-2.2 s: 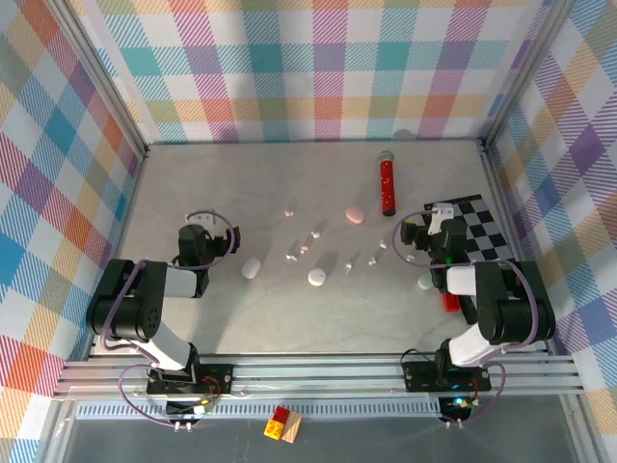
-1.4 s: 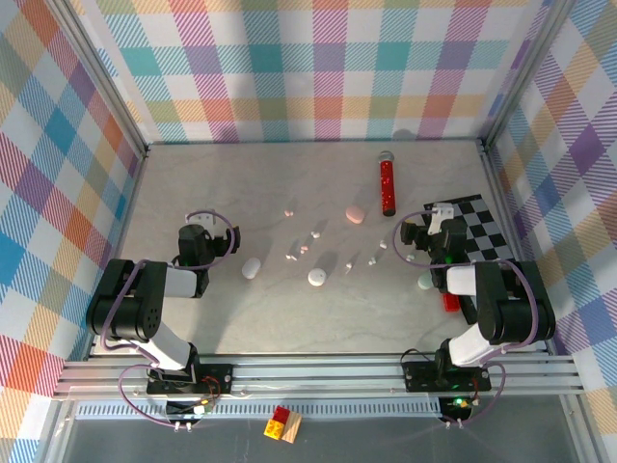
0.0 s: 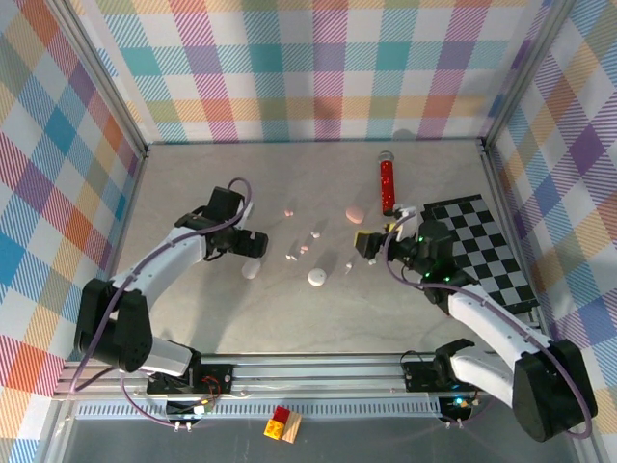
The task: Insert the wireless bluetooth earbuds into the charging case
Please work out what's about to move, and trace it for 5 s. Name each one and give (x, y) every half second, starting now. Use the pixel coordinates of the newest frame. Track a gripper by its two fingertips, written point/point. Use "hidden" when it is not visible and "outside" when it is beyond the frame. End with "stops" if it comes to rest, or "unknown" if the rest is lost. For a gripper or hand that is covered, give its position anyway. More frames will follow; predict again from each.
white charging case: (251, 268) (251, 268) (253, 268) (255, 268) hidden (314, 251) (319, 251) (325, 248) (335, 236) (341, 224) (342, 217)
robot's left gripper: (228, 237)/(260, 245) (237, 263)/(260, 272) (244, 269)/(258, 274) (257, 261)/(267, 266) (293, 248)/(301, 256) (312, 252)/(317, 263) (314, 254)/(319, 265) (314, 252)/(320, 264) (308, 233)/(326, 263) (314, 219)/(333, 246) (334, 207)/(346, 235)
robot's right gripper: (357, 233)/(383, 226) (339, 250)/(364, 244) (339, 250)/(363, 245) (337, 242)/(361, 244) (325, 248)/(341, 254) (318, 249)/(328, 256) (319, 252)/(325, 257) (320, 253)/(324, 256) (338, 236)/(340, 239) (350, 225)/(350, 228) (353, 215)/(351, 218)

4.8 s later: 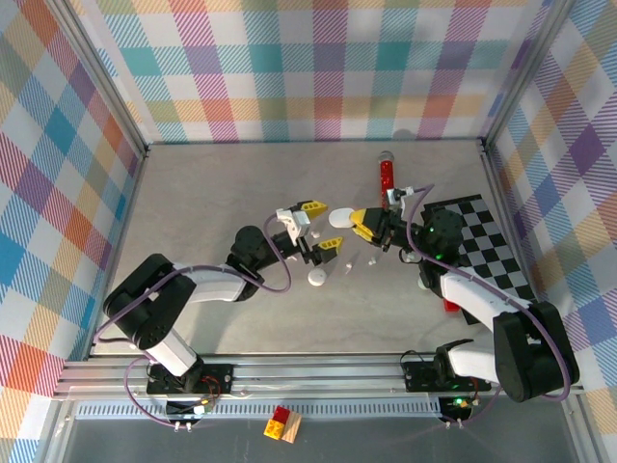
white charging case: (341, 218) (342, 215) (341, 215) (342, 215) (342, 215) (342, 215) (342, 215) (342, 215) (343, 215) (342, 219) (335, 232)
robot's left gripper: (327, 208)/(342, 237) (339, 208)/(347, 230) (341, 210)/(347, 226) (342, 212)/(347, 227) (343, 212)/(348, 227) (344, 212)/(349, 226) (345, 211)/(349, 227) (345, 213)/(350, 228) (347, 214)/(350, 226) (345, 216)/(349, 227) (337, 232)/(339, 244)
robot's right gripper: (352, 217)/(351, 220) (352, 214)/(351, 218) (352, 214)/(350, 218) (352, 214)/(350, 218) (352, 214)/(350, 218) (352, 214)/(351, 219) (353, 214)/(351, 218) (353, 215)/(352, 219) (353, 215)/(352, 219) (360, 210)/(362, 223) (348, 243)/(368, 217)

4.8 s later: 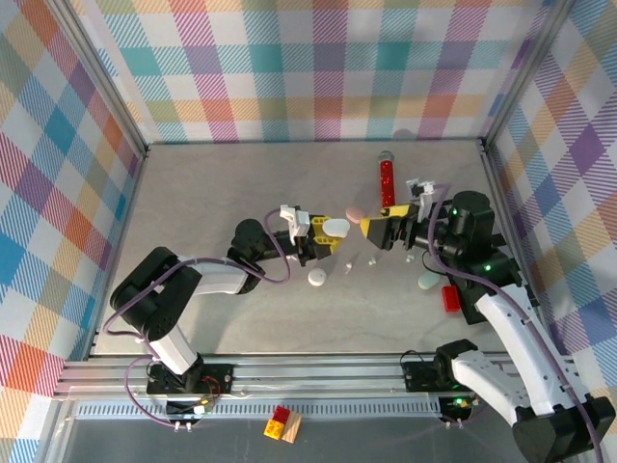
white charging case: (335, 228) (335, 238) (334, 237) (333, 236) (322, 232) (314, 231) stops
robot's left gripper: (338, 226)/(340, 237) (337, 238)/(338, 249) (336, 238)/(337, 248) (337, 242)/(337, 253) (322, 235)/(323, 246) (317, 235)/(319, 246) stops
robot's right gripper: (362, 223)/(380, 213) (338, 246)/(357, 215) (338, 236)/(361, 204) (342, 224)/(368, 195) (368, 212)/(398, 199) (367, 235)/(394, 245) (370, 235)/(384, 247) (372, 238)/(383, 250) (375, 227)/(385, 239) (379, 227)/(389, 237) (375, 242)/(385, 253)

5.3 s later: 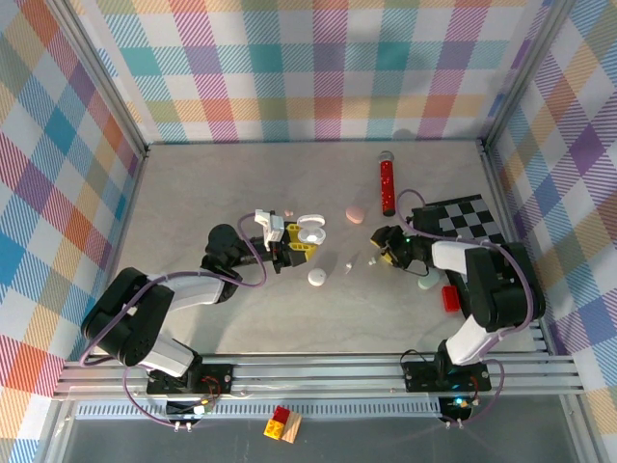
white earbud: (382, 244) (380, 239) (376, 235) (375, 233) (374, 232) hidden hidden hidden hidden (324, 232) (320, 236)
robot's right gripper: (372, 241)/(381, 252) (373, 230)/(382, 242) (372, 228)/(380, 238) (374, 229)/(379, 235) (376, 229)/(379, 232) (380, 235)/(383, 238) (377, 246)/(382, 247) (365, 235)/(370, 235) (346, 234)/(351, 231) (322, 234)/(327, 229) (323, 237)/(328, 232)

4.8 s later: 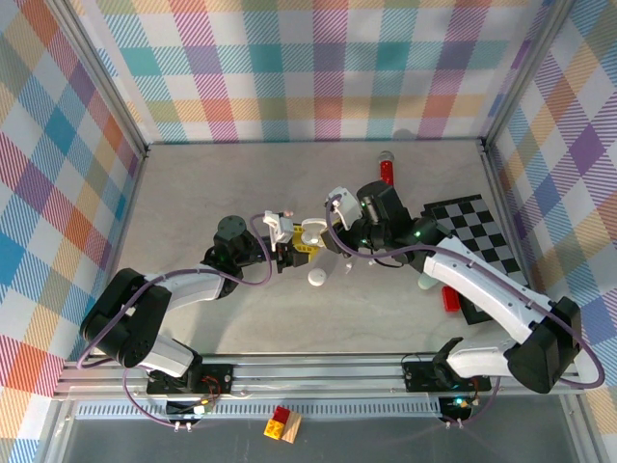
white charging case: (314, 232) (314, 233) (312, 232) (307, 230) (298, 228) stops
white earbud: (320, 236) (319, 236) (318, 235) (313, 233) (305, 231) stops
robot's left gripper: (316, 237)/(319, 248) (316, 238)/(319, 249) (316, 238)/(319, 249) (307, 232)/(310, 243) (299, 231)/(303, 241) stops
robot's right gripper: (322, 235)/(327, 231) (322, 238)/(326, 234) (318, 239)/(328, 230) (358, 227)/(375, 221) (344, 241)/(351, 246) (316, 236)/(321, 240) (313, 233)/(318, 238) (311, 227)/(317, 233) (312, 225)/(315, 228) (315, 224)/(318, 226) (337, 238)/(340, 239)

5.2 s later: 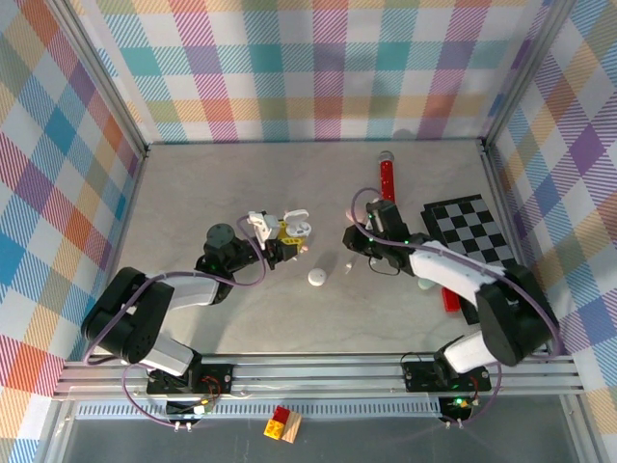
white charging case: (298, 224) (312, 218) (316, 221) (317, 221) (317, 222) (317, 223) (316, 220) (315, 221) (313, 222) (315, 219) (316, 217)
white earbud: (305, 227) (319, 219) (323, 222) hidden hidden hidden hidden (322, 224) (320, 225) hidden hidden
robot's left gripper: (299, 229)/(304, 238) (313, 220)/(319, 230) (317, 223)/(322, 233) (317, 223)/(323, 233) (317, 224)/(322, 235) (316, 226)/(322, 236) (316, 222)/(322, 233) (316, 223)/(322, 234) (316, 223)/(321, 234) (316, 221)/(321, 231) (317, 216)/(323, 227)
robot's right gripper: (346, 238)/(349, 239) (347, 228)/(351, 229) (326, 223)/(330, 223) (316, 224)/(320, 224) (313, 226)/(317, 226) (310, 228)/(318, 228) (322, 223)/(335, 223) (322, 200)/(343, 201) (317, 200)/(339, 202) (326, 205)/(346, 210) (314, 217)/(323, 228)

